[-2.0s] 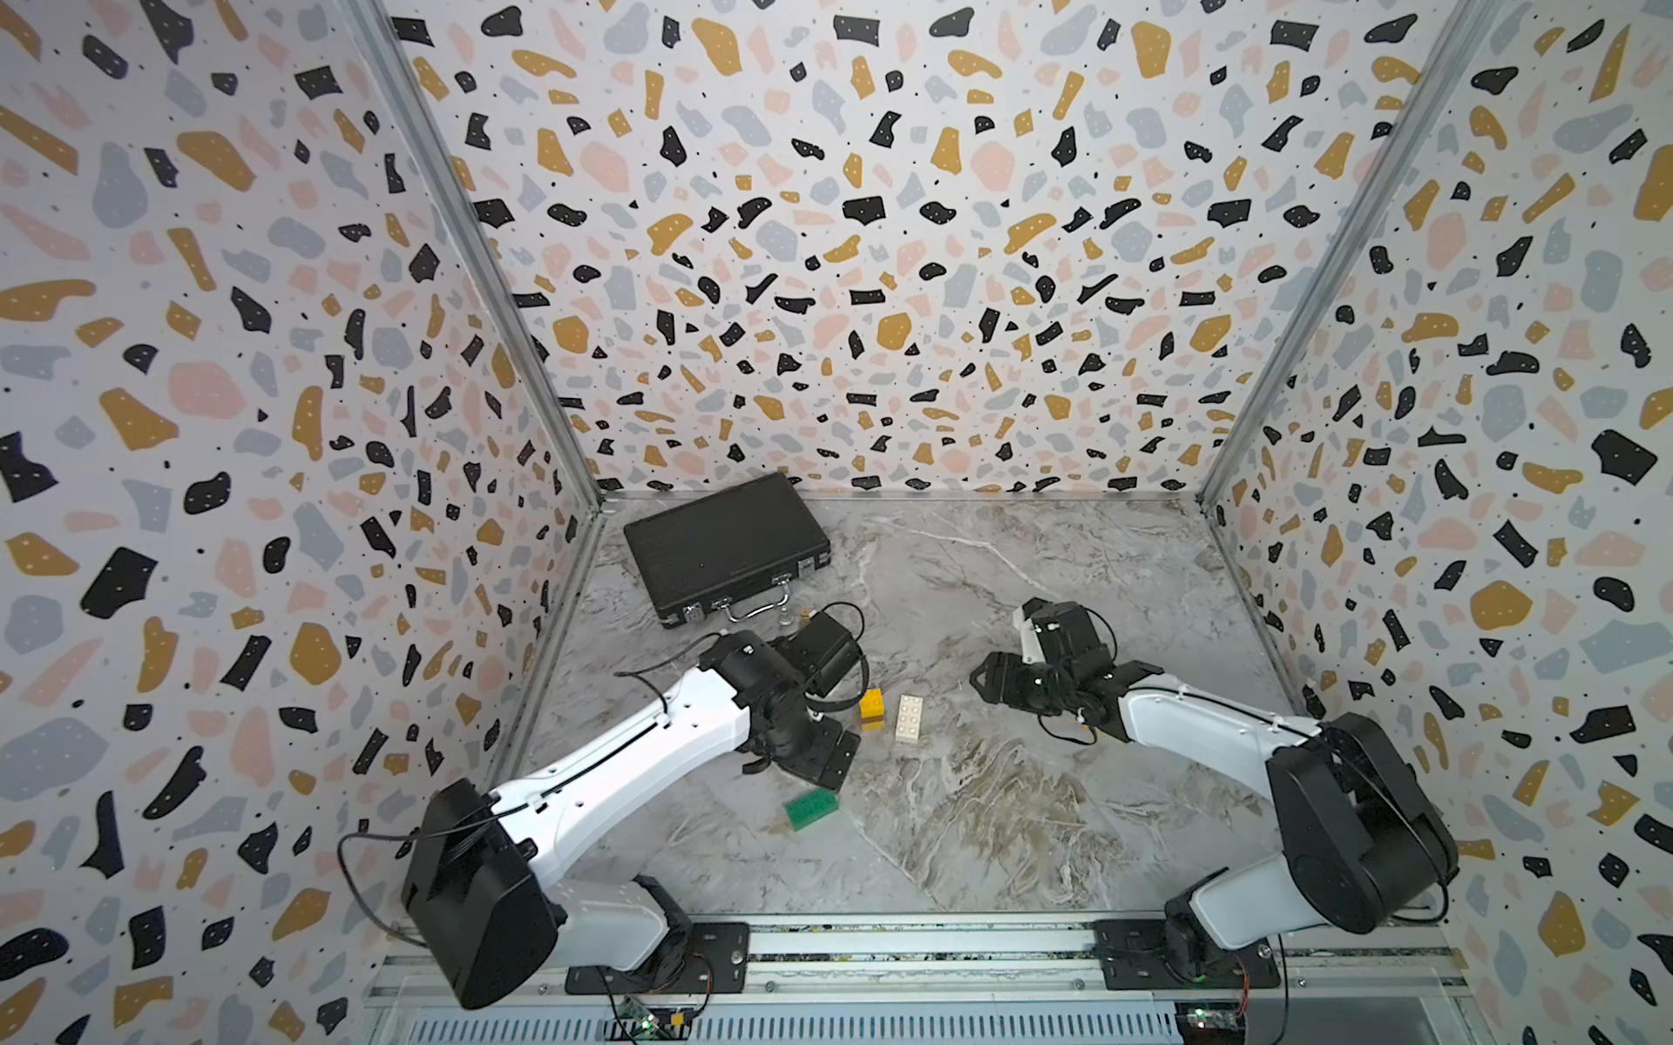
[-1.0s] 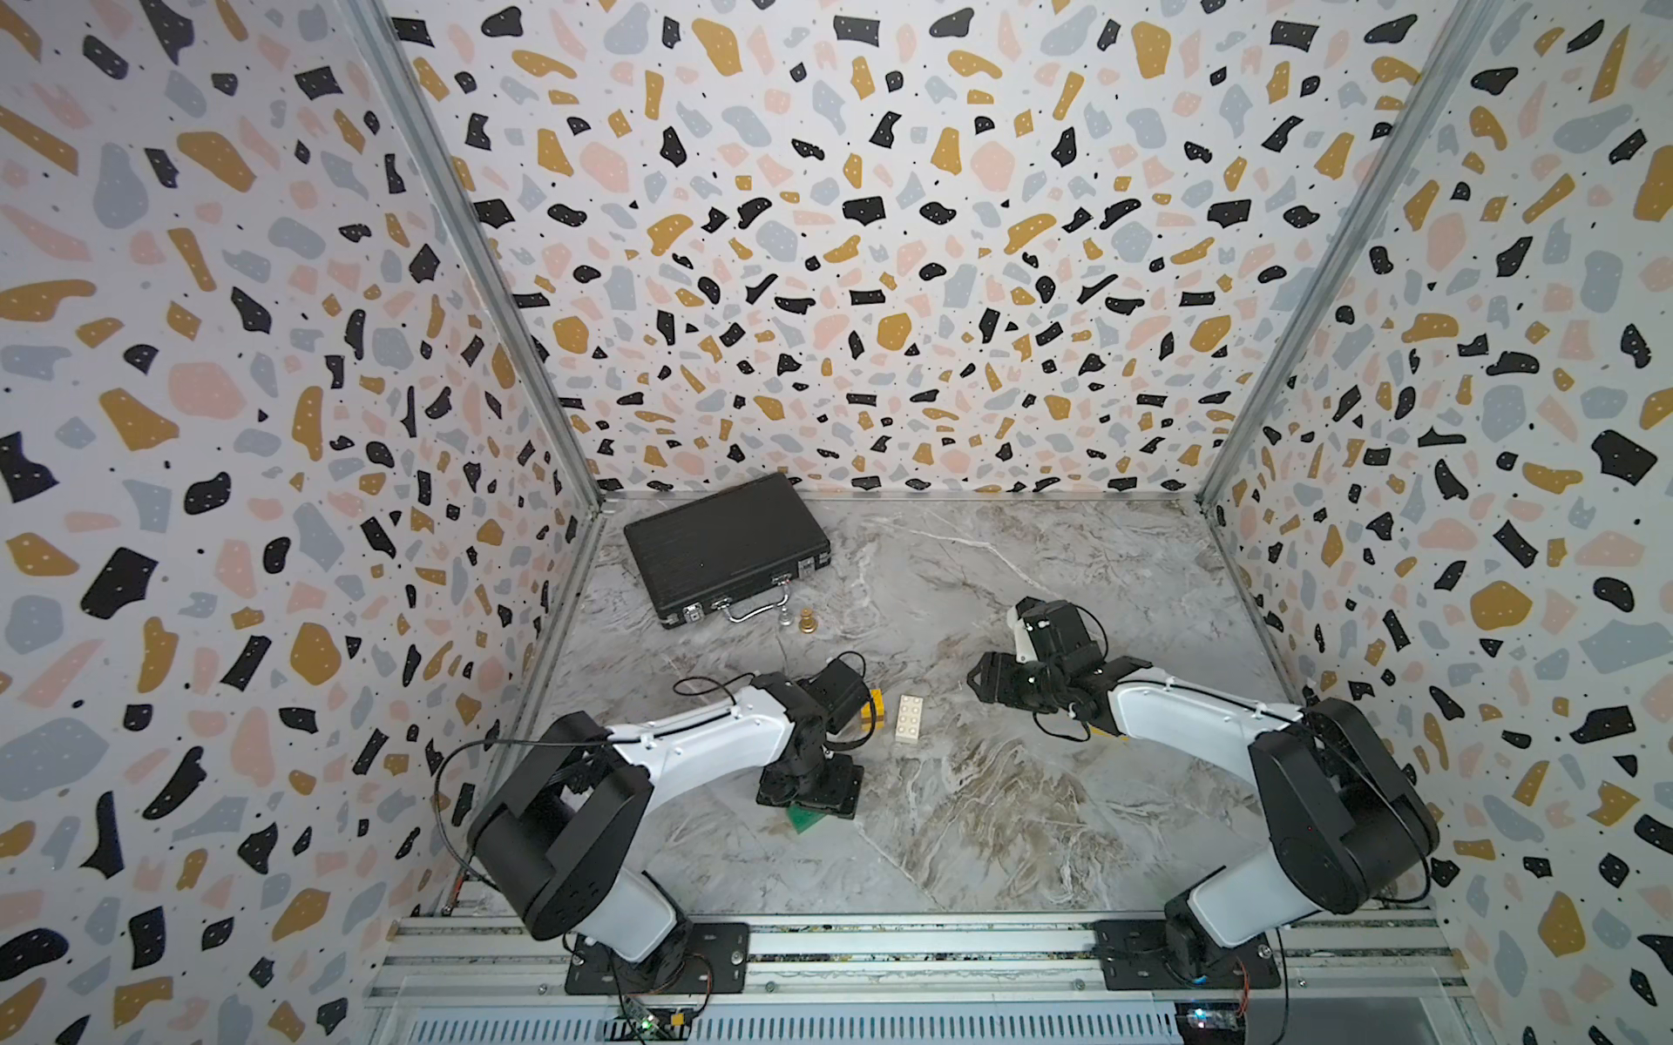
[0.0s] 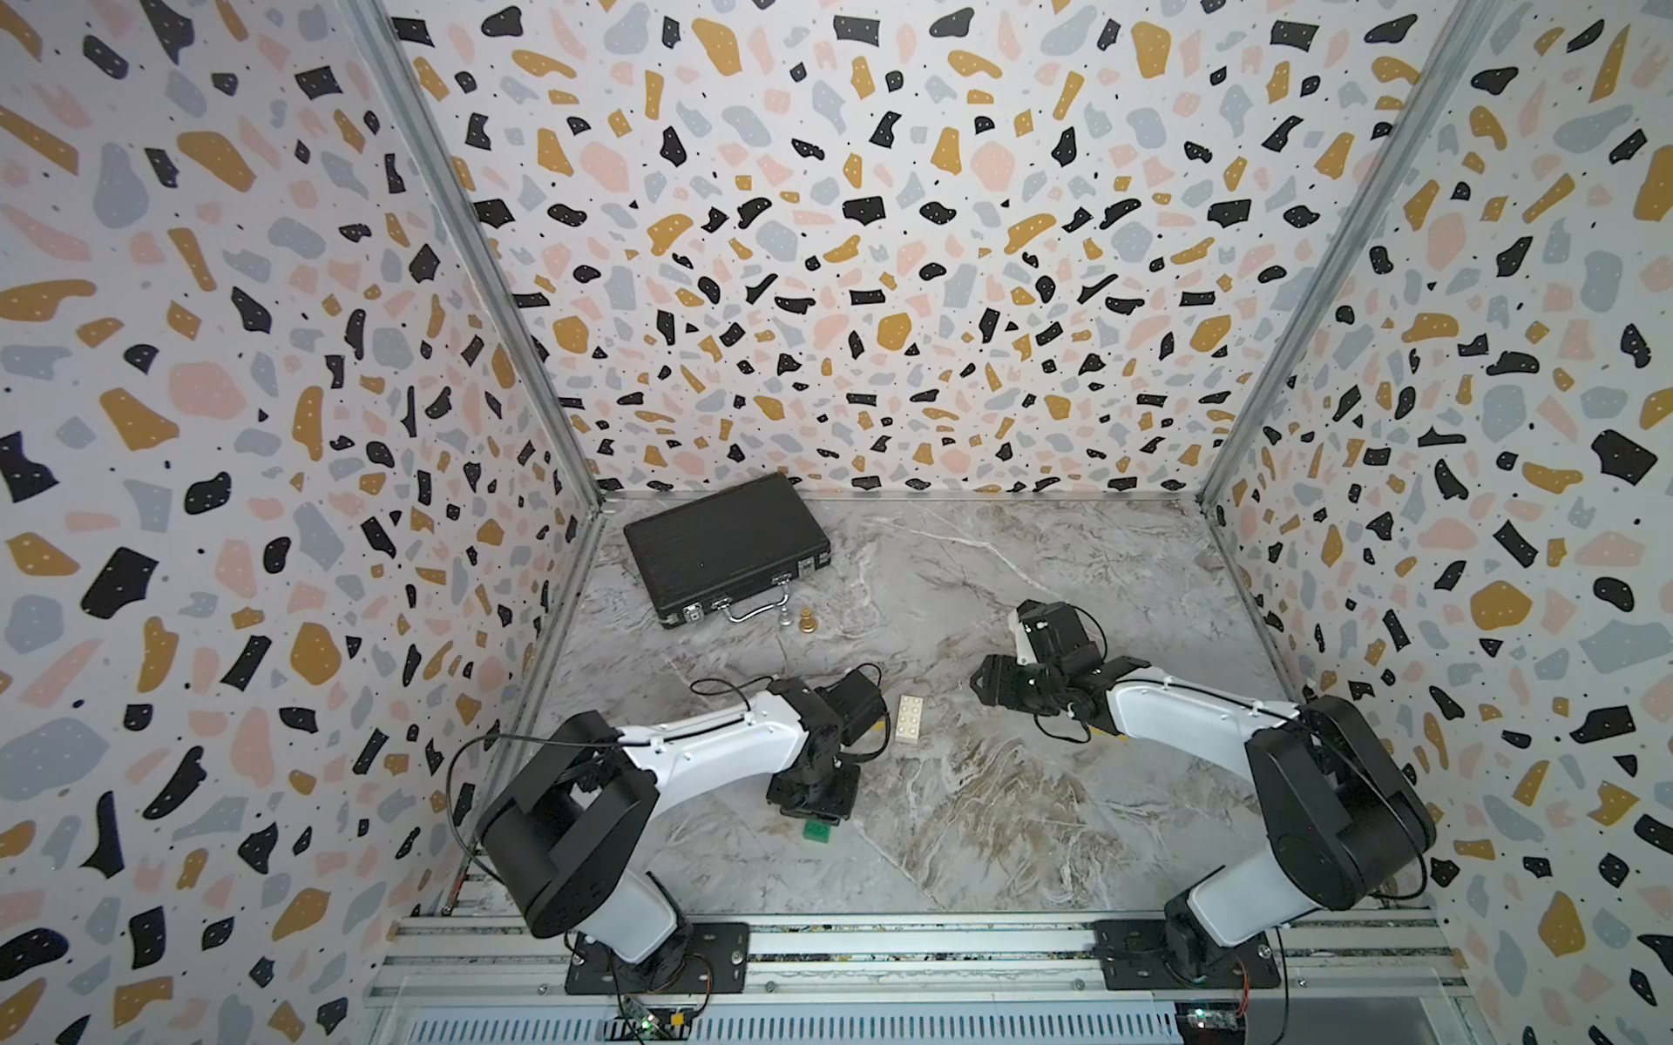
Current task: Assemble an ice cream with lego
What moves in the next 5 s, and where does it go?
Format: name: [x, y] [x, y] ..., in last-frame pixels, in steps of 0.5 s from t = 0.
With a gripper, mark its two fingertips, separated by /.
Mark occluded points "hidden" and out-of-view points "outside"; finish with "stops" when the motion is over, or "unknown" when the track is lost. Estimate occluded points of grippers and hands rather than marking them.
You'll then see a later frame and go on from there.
green lego brick: [821, 818] [823, 816] [850, 763] [863, 729] [869, 703] stops
robot's left gripper: [811, 815]/[833, 819] [812, 819]/[832, 823] [836, 758]/[857, 761] [866, 709]/[886, 709] [862, 704]/[881, 703] [861, 706]/[881, 705] [858, 703]/[877, 704] stops
robot's right gripper: [972, 683]/[1005, 689] [972, 684]/[1006, 691] [965, 685]/[993, 691] [912, 706]/[915, 707] [891, 702]/[892, 703] [881, 710]/[882, 711] [877, 716]/[878, 716] [878, 718]/[880, 719] stops

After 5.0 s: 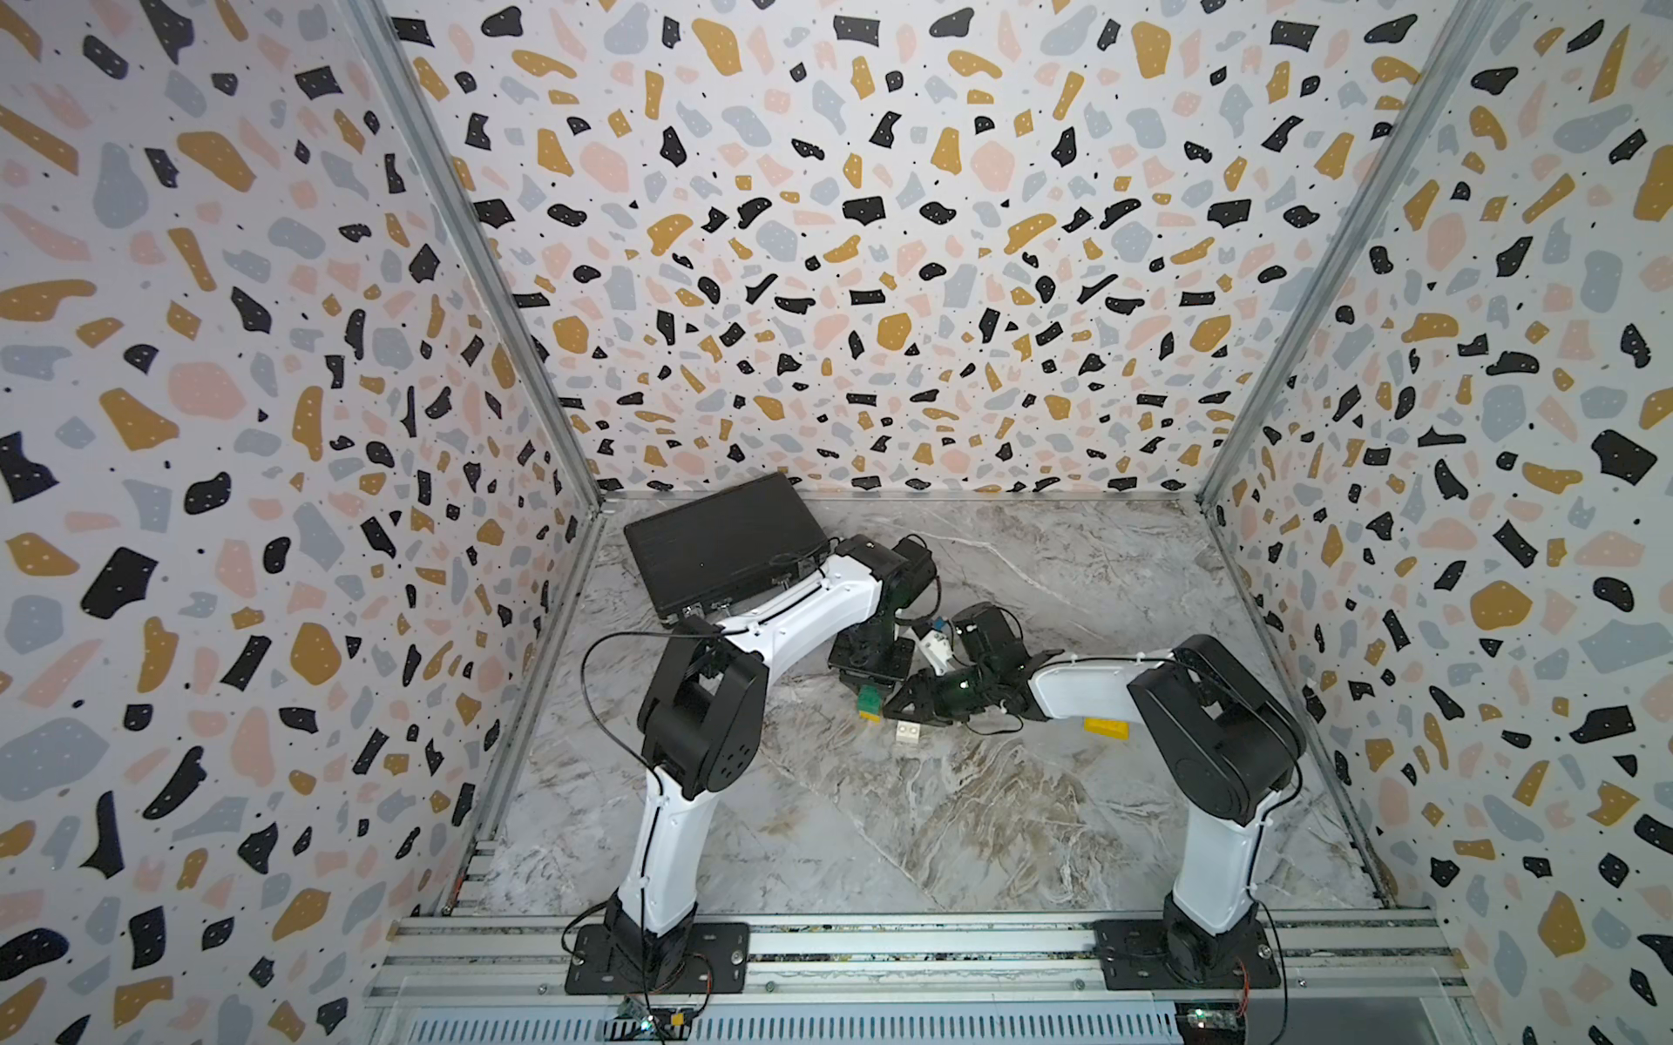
robot's left gripper: [865, 693]/[884, 697] [867, 686]/[891, 692] [863, 681]/[894, 690] [855, 657]/[908, 671] [849, 663]/[881, 671] [847, 673]/[874, 679] [854, 677]/[879, 681] [858, 703]/[882, 706] [846, 704]/[876, 706] [806, 673]/[867, 679] [827, 670]/[881, 677]
robot's right gripper: [883, 712]/[892, 714] [884, 712]/[893, 713] [887, 709]/[897, 711] [893, 703]/[903, 705] [894, 703]/[904, 705] [894, 702]/[904, 704] [893, 700]/[903, 703] [894, 701]/[904, 704] [895, 701]/[905, 704] [910, 687]/[934, 688] [945, 664]/[971, 665]

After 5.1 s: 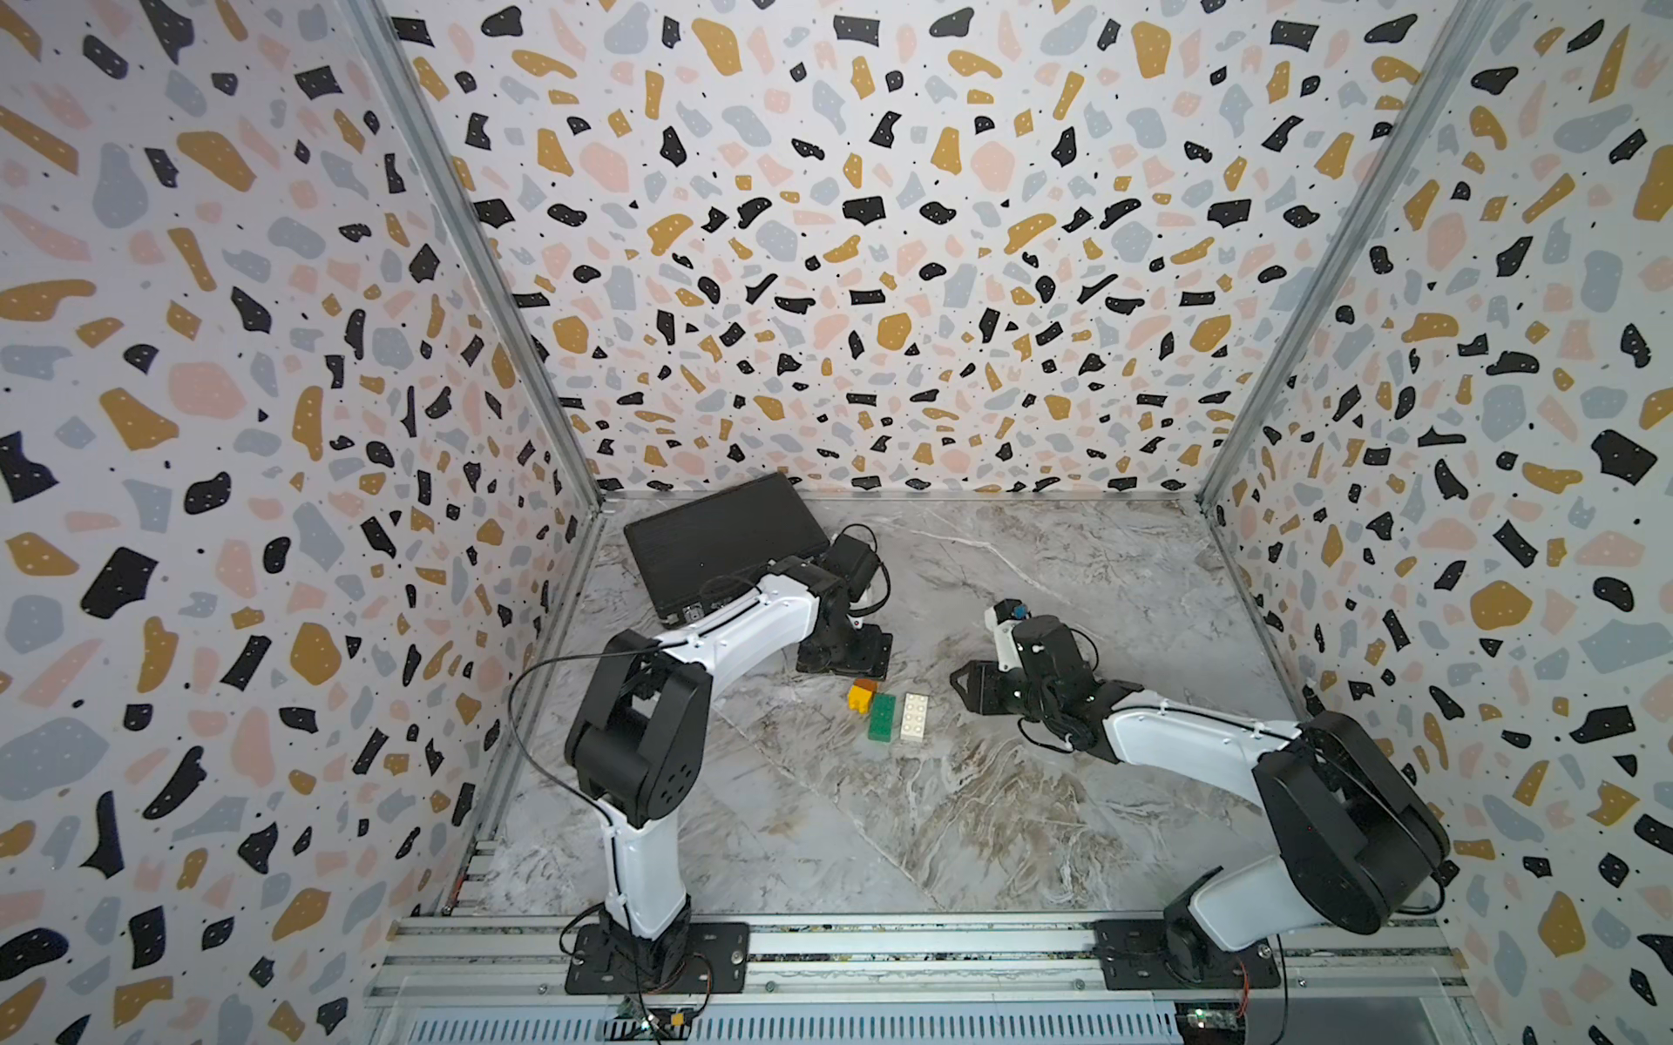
yellow rounded lego brick: [860, 695] [860, 695] [860, 695] [862, 680] [887, 696] [903, 676] [915, 669] [924, 669] [924, 668] [917, 660] [886, 664]
robot's left gripper: [834, 670]/[885, 676] [841, 678]/[882, 682] [851, 687]/[878, 689] [859, 678]/[878, 676] [877, 704]/[888, 688] [900, 678]/[906, 660] [910, 666]/[916, 648] [917, 672]/[921, 654] [922, 676]/[927, 658] [891, 695]/[913, 639] [740, 673]/[805, 648]
robot's right gripper: [951, 678]/[976, 678] [947, 669]/[971, 668] [947, 669]/[971, 669] [939, 672]/[962, 671] [922, 671]/[945, 662] [911, 679]/[936, 666] [911, 674]/[939, 664] [911, 670]/[935, 665] [917, 671]/[931, 667] [919, 674]/[935, 672] [889, 671]/[907, 663]

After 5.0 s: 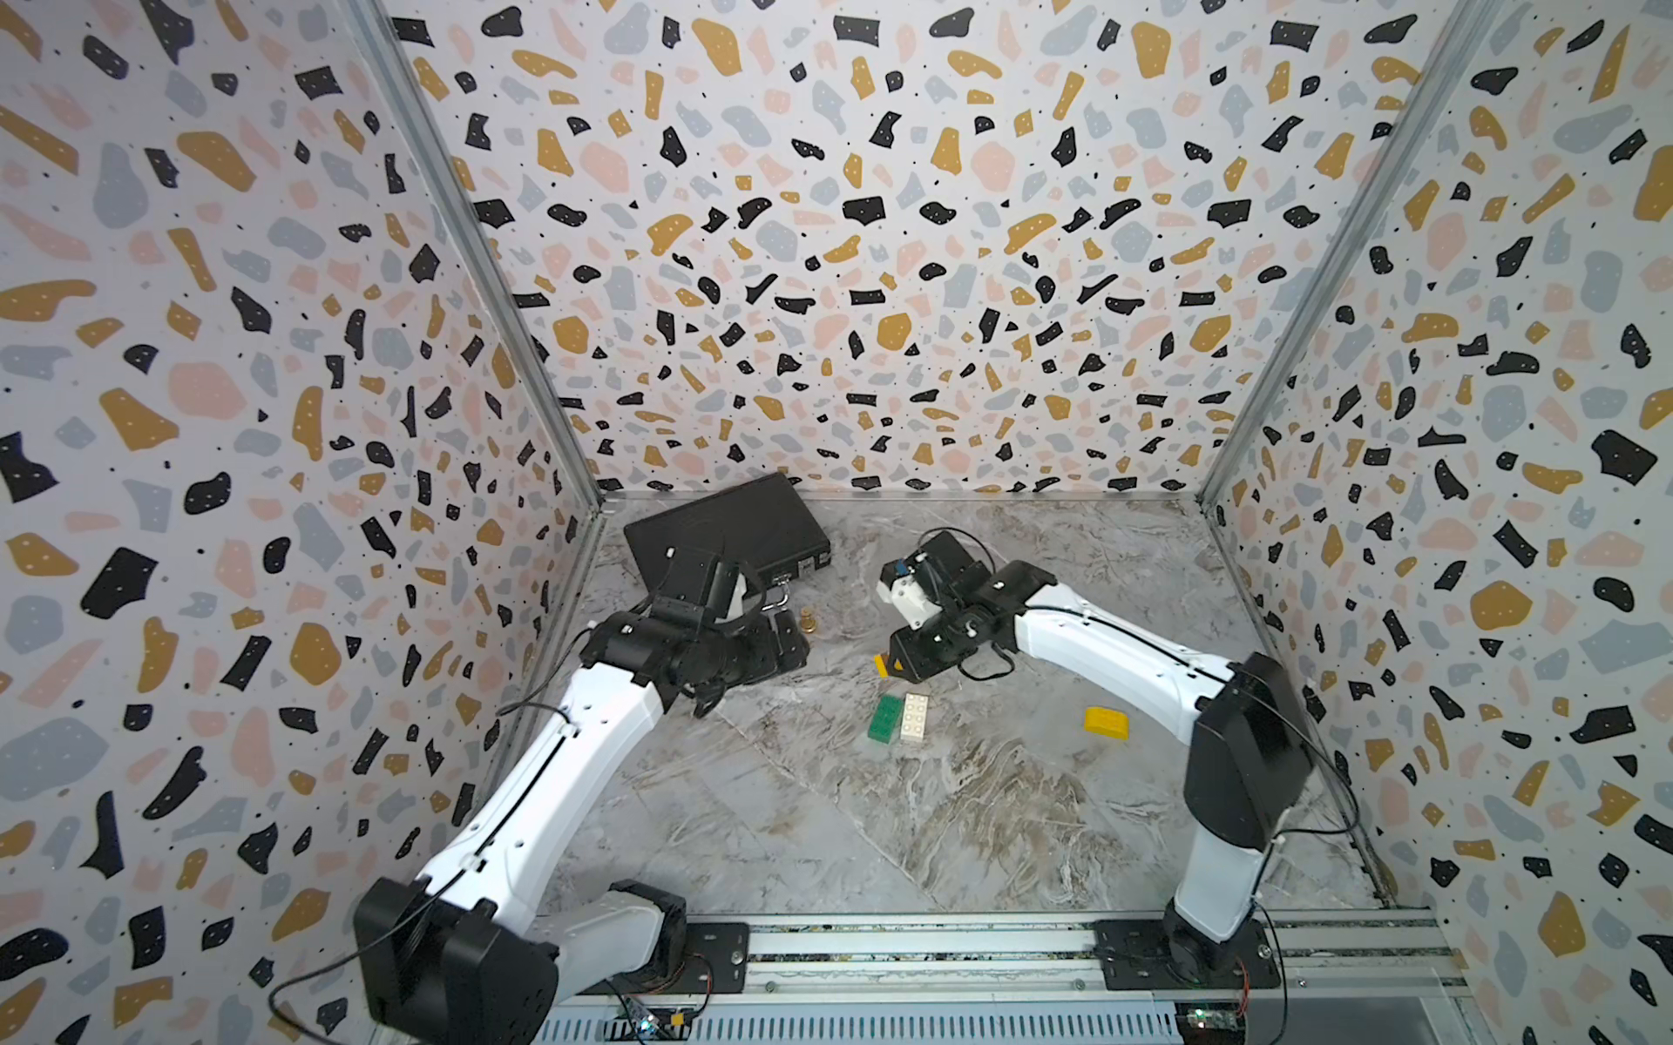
green lego brick: [886, 716] [886, 716] [886, 716] [886, 716] [886, 716] [886, 716] [886, 716] [886, 716] [886, 703] [866, 718] [855, 735]
yellow rounded lego brick: [886, 664] [856, 720] [850, 737] hidden [852, 737] stops
robot's left gripper: [740, 673]/[805, 649] [667, 717]/[741, 696] [666, 713]/[740, 691] [675, 712]/[747, 692] [710, 703]/[781, 694] [856, 665]/[901, 687] [860, 700]/[895, 719] [868, 714]/[896, 730] [882, 712]/[896, 721] [859, 691]/[877, 696] [845, 739]/[863, 742]
robot's right gripper: [889, 671]/[907, 663] [855, 731]/[869, 715] [853, 750]/[864, 732] [836, 763]/[864, 716] [841, 708]/[884, 672] [962, 689]/[1003, 690] [975, 653]/[1015, 658] [976, 654]/[1016, 659] [979, 659]/[1010, 663] [957, 658]/[975, 660] [937, 668]/[955, 670]

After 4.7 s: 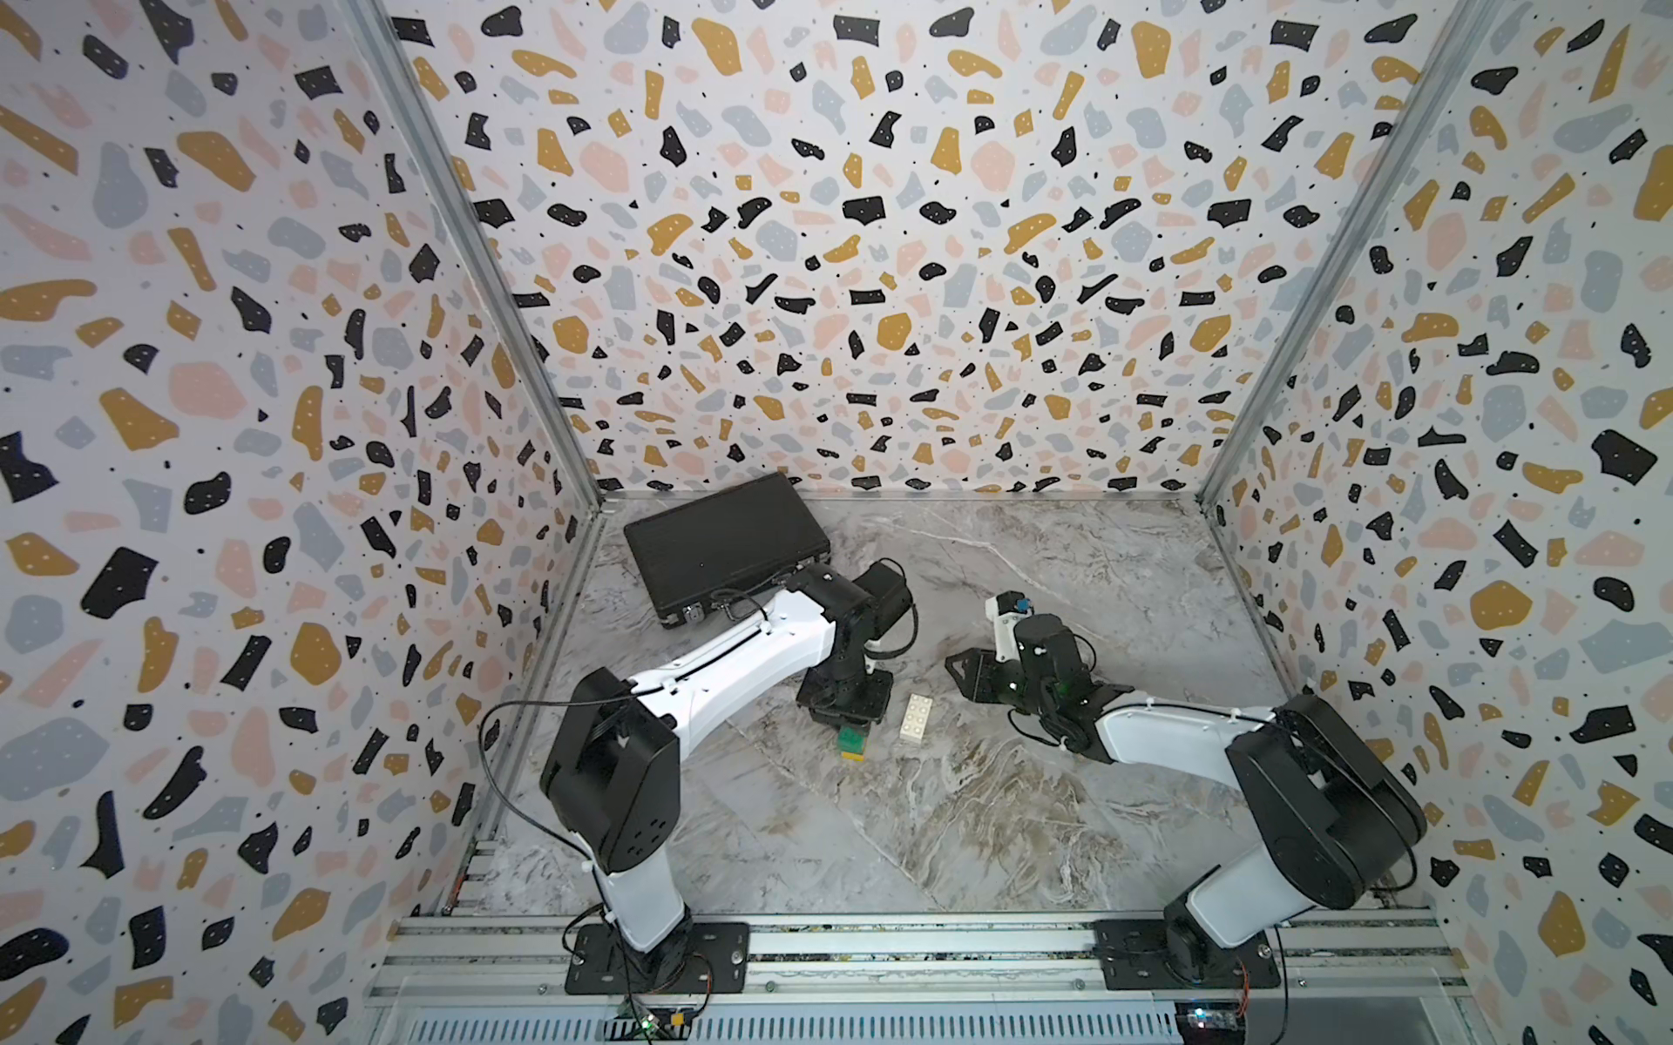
robot's right gripper: [946, 662]/[964, 664] [936, 671]/[954, 672] [934, 671]/[952, 673] [932, 672]/[952, 674] [918, 676]/[942, 677] [893, 679]/[909, 683] [887, 681]/[901, 685] [887, 686]/[902, 690] stops

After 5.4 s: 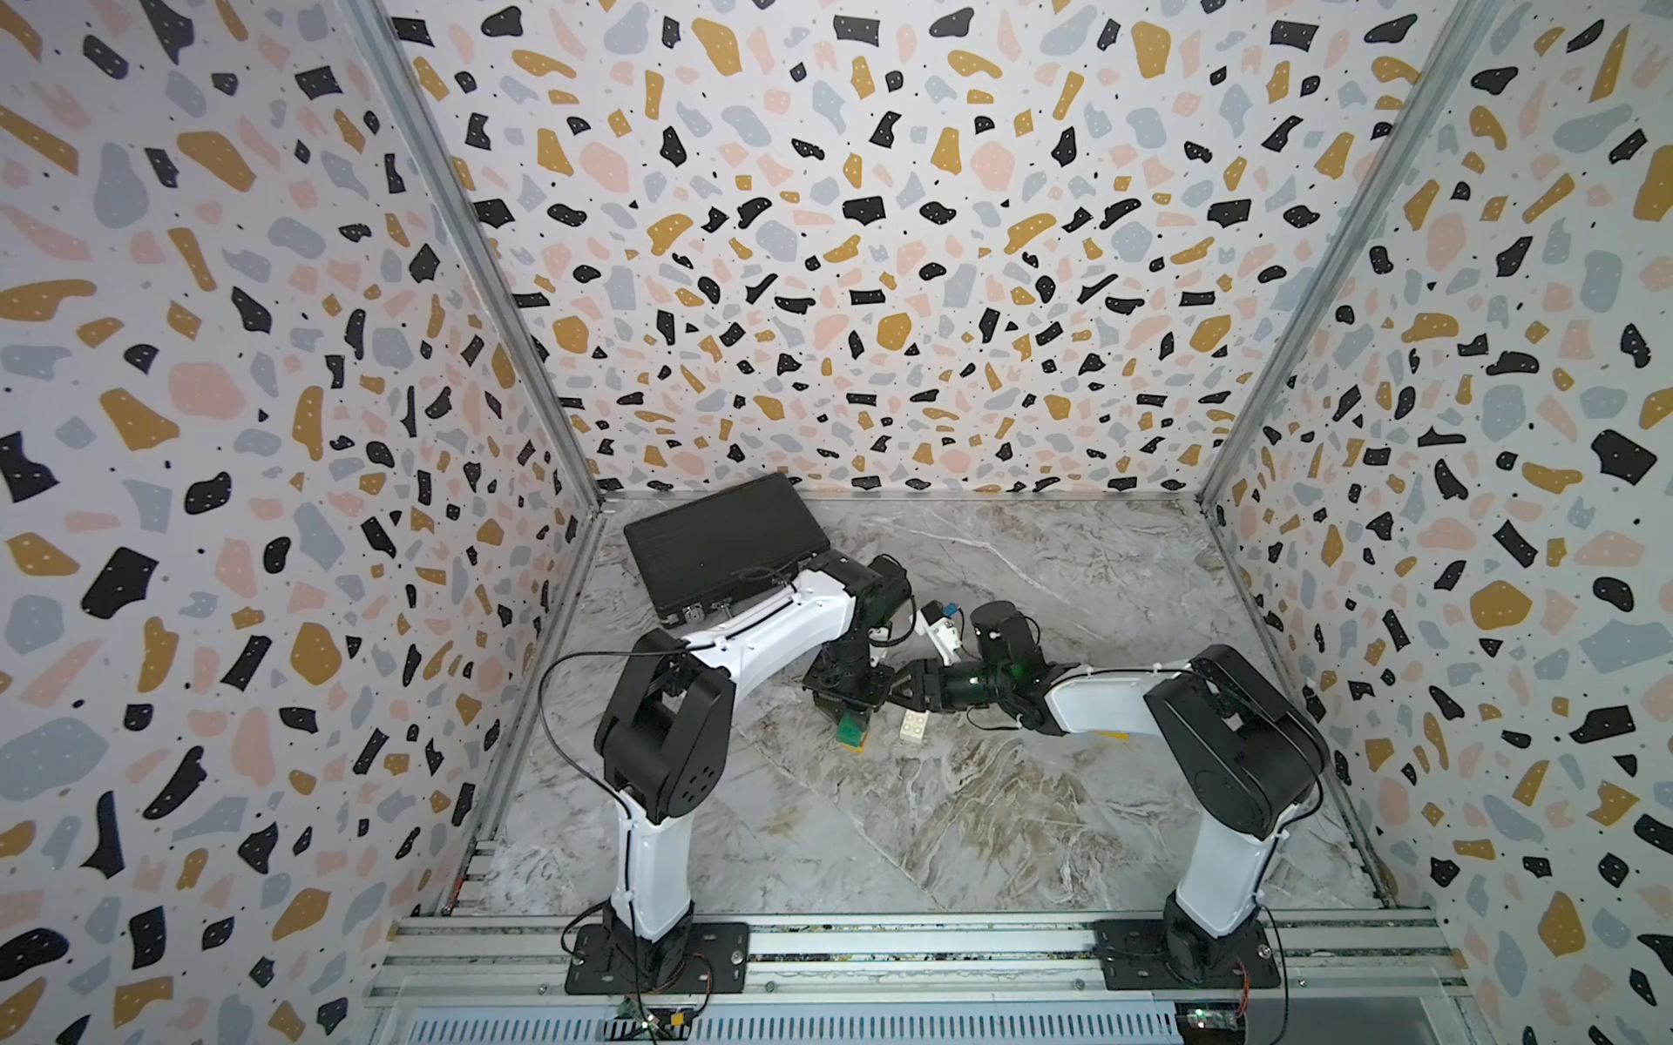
robot's left gripper: [847, 725]/[864, 730] [848, 725]/[865, 730] [847, 724]/[864, 730] [841, 720]/[868, 729] [839, 698]/[871, 706] [833, 717]/[858, 720] [833, 715]/[858, 717] [829, 708]/[866, 710] [877, 665]/[930, 677] [901, 710]/[944, 726] [907, 715]/[938, 724]
robot's right gripper: [875, 693]/[892, 695] [860, 703]/[874, 708] [856, 703]/[862, 706] [855, 698]/[862, 700] [856, 698]/[862, 700] [861, 702]/[867, 704] [859, 700]/[871, 704] [866, 692]/[889, 702] [987, 616]/[1015, 633] [1035, 668]/[1064, 681] [1031, 670]/[1057, 680]

